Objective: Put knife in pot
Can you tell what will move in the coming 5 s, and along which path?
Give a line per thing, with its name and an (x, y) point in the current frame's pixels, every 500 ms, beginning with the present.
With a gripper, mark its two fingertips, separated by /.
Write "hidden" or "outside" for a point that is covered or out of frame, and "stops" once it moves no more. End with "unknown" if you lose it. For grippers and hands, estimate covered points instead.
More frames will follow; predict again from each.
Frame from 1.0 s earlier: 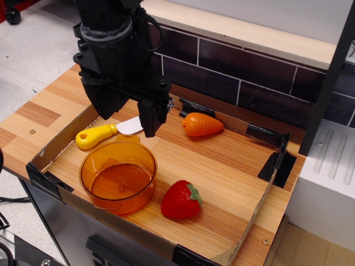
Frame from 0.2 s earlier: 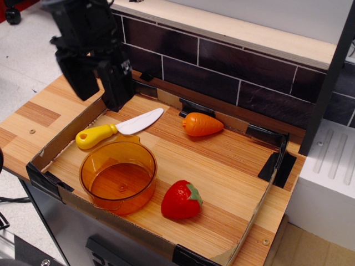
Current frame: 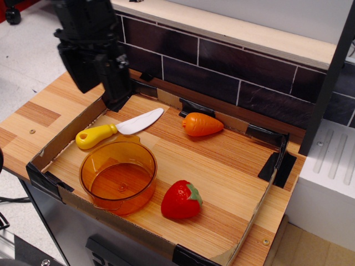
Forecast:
toy knife with yellow handle: (118, 129) (118, 129) (118, 129) (118, 129) (118, 129) (118, 129) (118, 129) (111, 122) (111, 98) (113, 90) (110, 119)
black robot gripper: (87, 91)/(114, 101) (77, 107)/(104, 123) (74, 118)/(99, 137) (79, 123)/(103, 141) (87, 125)/(111, 141) (89, 127)/(112, 143) (93, 128)/(112, 142) (93, 124)/(105, 133) (98, 96)/(109, 104) (98, 87)/(109, 95) (93, 117)/(103, 126)

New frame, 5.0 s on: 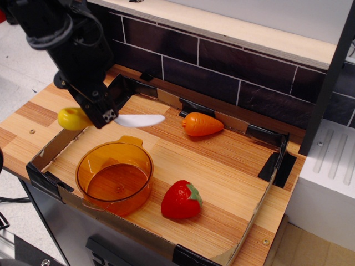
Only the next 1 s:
toy knife with yellow handle: (110, 119) (115, 135) (129, 163)
black robot gripper: (93, 117)/(103, 126) (97, 132)/(108, 142) (101, 160)/(113, 170)

